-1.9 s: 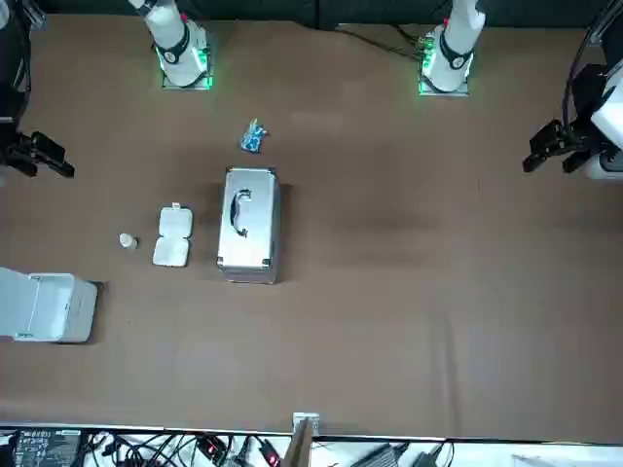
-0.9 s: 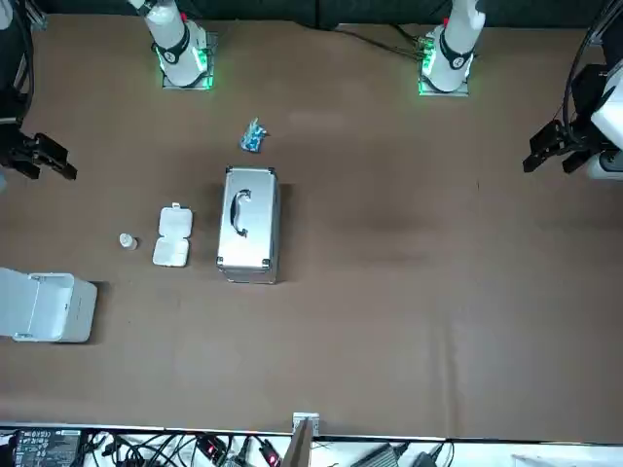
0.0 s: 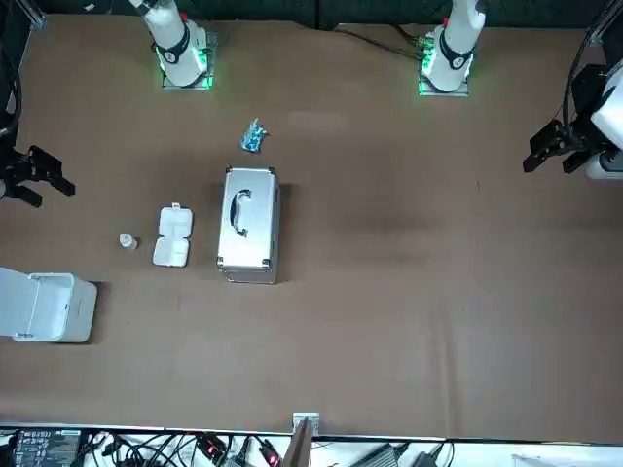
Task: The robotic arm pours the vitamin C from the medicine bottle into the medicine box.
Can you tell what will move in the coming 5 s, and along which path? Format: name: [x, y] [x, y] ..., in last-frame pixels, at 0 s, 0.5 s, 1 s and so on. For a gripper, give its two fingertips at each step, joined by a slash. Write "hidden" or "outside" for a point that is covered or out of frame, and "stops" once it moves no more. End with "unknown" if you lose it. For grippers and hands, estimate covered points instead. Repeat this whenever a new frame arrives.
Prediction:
left gripper: [40, 205]/[74, 194] [52, 218]/[84, 197] [69, 219]/[94, 193] [71, 225]/[95, 198] [81, 235]/[104, 208] [98, 241]/[119, 213] [106, 244]/[124, 218] [105, 248]/[126, 224] [110, 252]/[131, 228] [113, 256]/[136, 233] [118, 257]/[138, 235]

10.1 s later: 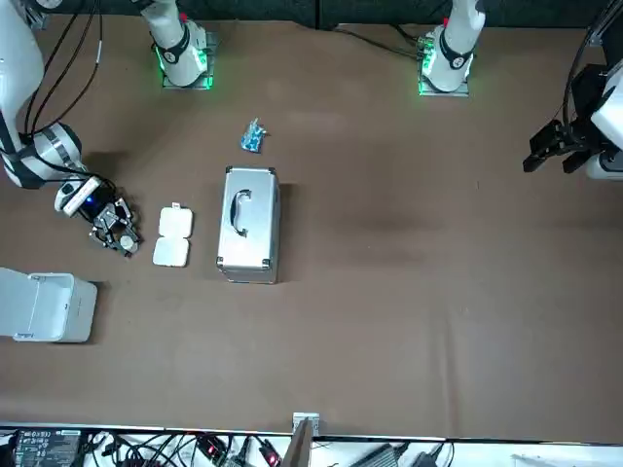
small white medicine bottle: [128, 243] [129, 248] [126, 255] [124, 259] [131, 261] [135, 261] [138, 259] [141, 255] [135, 253] [134, 254] [144, 253]
left gripper: [129, 257]/[139, 242] [130, 261]/[139, 246] [124, 267]/[135, 252] [121, 271]/[133, 256] [127, 273]/[141, 257] [131, 273]/[146, 258] [134, 271]/[148, 255] [137, 268]/[150, 250] [131, 266]/[145, 246] [131, 266]/[143, 247] [140, 266]/[151, 246]

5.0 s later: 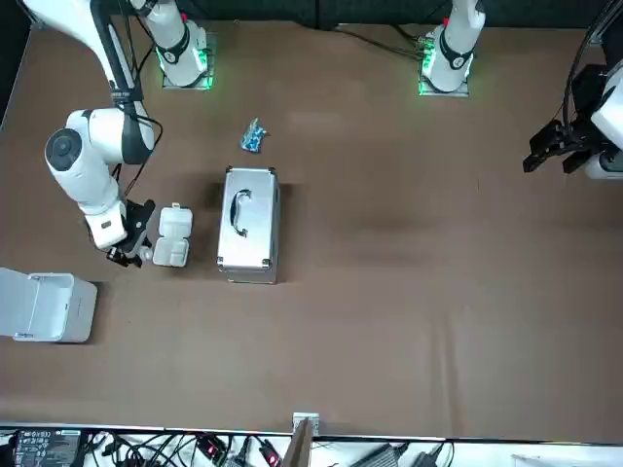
small white medicine bottle: [144, 253] [145, 251] [145, 248] [147, 247] [150, 246] [151, 244] [152, 244] [152, 244] [153, 243] [158, 243] [160, 244]
left gripper: [140, 266]/[151, 246] [140, 263]/[151, 244] [139, 261]/[152, 242] [141, 260]/[154, 241] [143, 259]/[156, 240] [144, 258]/[157, 238] [145, 257]/[158, 238] [144, 258]/[158, 238] [147, 258]/[160, 237] [153, 258]/[164, 238] [155, 258]/[166, 238]

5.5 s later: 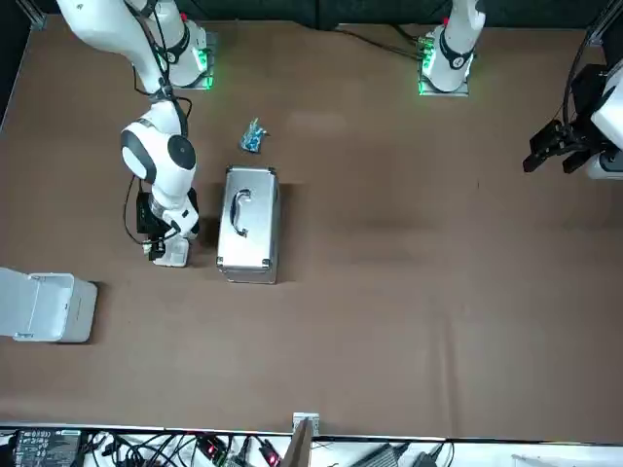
small white medicine bottle: [163, 244] [164, 244] [163, 246] [161, 250] [162, 252] [163, 252] [162, 258] [151, 254] [140, 250] [130, 247] [130, 244]
left gripper: [157, 259]/[168, 238] [158, 259]/[169, 238] [155, 261]/[168, 240] [152, 266]/[166, 244] [153, 269]/[167, 246] [155, 269]/[168, 246] [154, 273]/[167, 252] [144, 269]/[157, 248] [133, 264]/[146, 244] [125, 260]/[137, 241] [128, 258]/[138, 236]

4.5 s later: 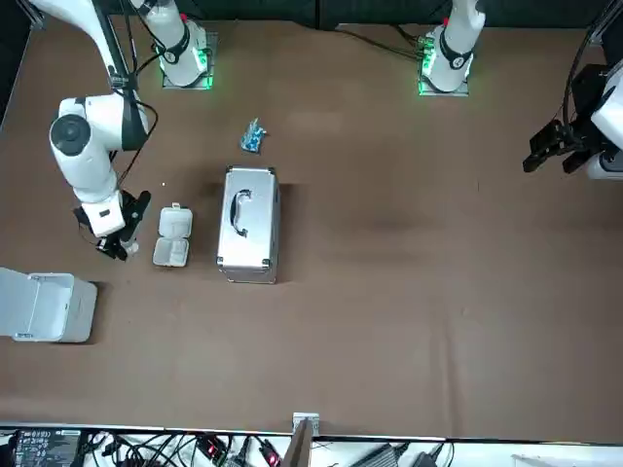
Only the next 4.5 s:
small white medicine bottle: [130, 247] [130, 244] [132, 244] [126, 243] [120, 242] [114, 240] [117, 233] [123, 227] [127, 232] [127, 232]
left gripper: [125, 260]/[137, 241] [128, 258]/[138, 236] [129, 259]/[141, 237] [123, 257]/[135, 237] [116, 256]/[129, 237] [110, 253]/[123, 235] [114, 245]/[127, 229] [120, 239]/[132, 224] [125, 243]/[136, 229] [125, 244]/[137, 229]

